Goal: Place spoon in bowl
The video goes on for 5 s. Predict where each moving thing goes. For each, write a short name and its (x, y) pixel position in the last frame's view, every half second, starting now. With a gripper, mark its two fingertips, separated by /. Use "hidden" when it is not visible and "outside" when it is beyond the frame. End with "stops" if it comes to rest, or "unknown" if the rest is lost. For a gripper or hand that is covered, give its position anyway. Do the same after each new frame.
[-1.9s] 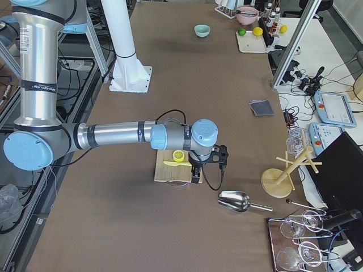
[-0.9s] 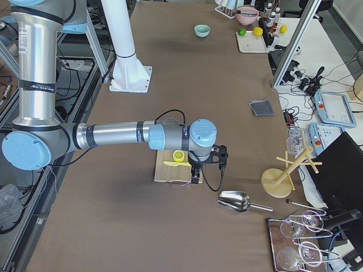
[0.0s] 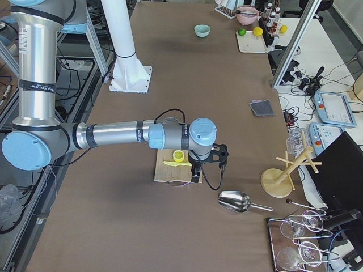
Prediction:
robot's left gripper: outside outside outside outside outside outside (210, 3)/(207, 7) (209, 12)/(207, 15) (207, 16)/(205, 19) (204, 21)/(201, 25) (202, 24)/(199, 27)
robot's right gripper: (196, 159)/(194, 178) (196, 158)/(194, 178) (196, 158)/(195, 177) (197, 158)/(195, 177) (197, 157)/(196, 177) (198, 157)/(197, 176) (199, 156)/(198, 175) (202, 149)/(201, 168) (211, 140)/(213, 159) (207, 142)/(210, 160) (202, 138)/(205, 154)

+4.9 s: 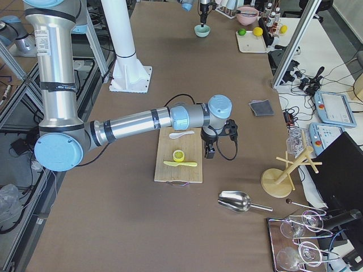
mint green bowl: (202, 31) (204, 31) (207, 32) (208, 37) (208, 47) (205, 57) (201, 67) (198, 75) stops
robot's left gripper: (202, 23)/(200, 27) (201, 26)/(199, 28) (202, 28)/(202, 29) (208, 32)/(208, 32) (205, 44)/(205, 44) (200, 58)/(200, 58) (197, 68)/(197, 68) (196, 71)/(196, 71) (195, 63)/(196, 68) (198, 54)/(196, 58) (199, 51)/(197, 56)
robot's right gripper: (203, 139)/(206, 156) (201, 134)/(204, 150) (202, 132)/(204, 148) (203, 130)/(203, 146) (204, 125)/(204, 139) (202, 120)/(203, 135) (200, 118)/(202, 133) (199, 117)/(201, 132) (196, 118)/(198, 131) (189, 120)/(192, 133) (186, 124)/(189, 136)

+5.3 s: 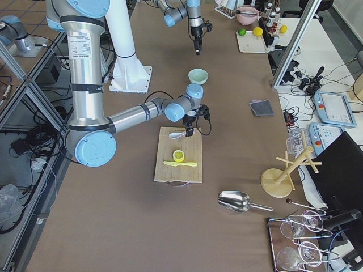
white spoon: (180, 134) (181, 133) (182, 131) (183, 129) (191, 112) (198, 95) (201, 83) (202, 73) stops
robot's left gripper: (199, 51)/(197, 55) (199, 51)/(196, 55) (199, 51)/(196, 55) (199, 51)/(196, 55) (203, 44)/(200, 49) (209, 33)/(207, 39) (211, 24)/(210, 30) (208, 23)/(207, 29) stops
robot's right gripper: (184, 125)/(187, 136) (182, 129)/(185, 137) (183, 133)/(184, 136) (186, 128)/(187, 130) (194, 112)/(195, 114) (203, 94)/(204, 97) (205, 79)/(205, 81) (207, 72)/(207, 74) (205, 70)/(205, 72) (205, 71)/(205, 73) (205, 65)/(205, 73)

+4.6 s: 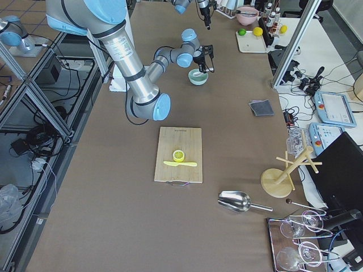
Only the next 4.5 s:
robot's left gripper: (208, 23)/(207, 29) (208, 23)/(207, 29) (208, 20)/(206, 25) (208, 7)/(205, 13) (207, 2)/(205, 8) outside/(205, 2) outside/(204, 1) outside/(204, 1) outside/(203, 0) outside
robot's right gripper: (205, 70)/(205, 73) (205, 63)/(205, 73) (206, 63)/(206, 74) (204, 82)/(206, 94) (206, 113)/(209, 126) (214, 142)/(216, 159) (214, 162)/(215, 181) (212, 169)/(212, 188) stops

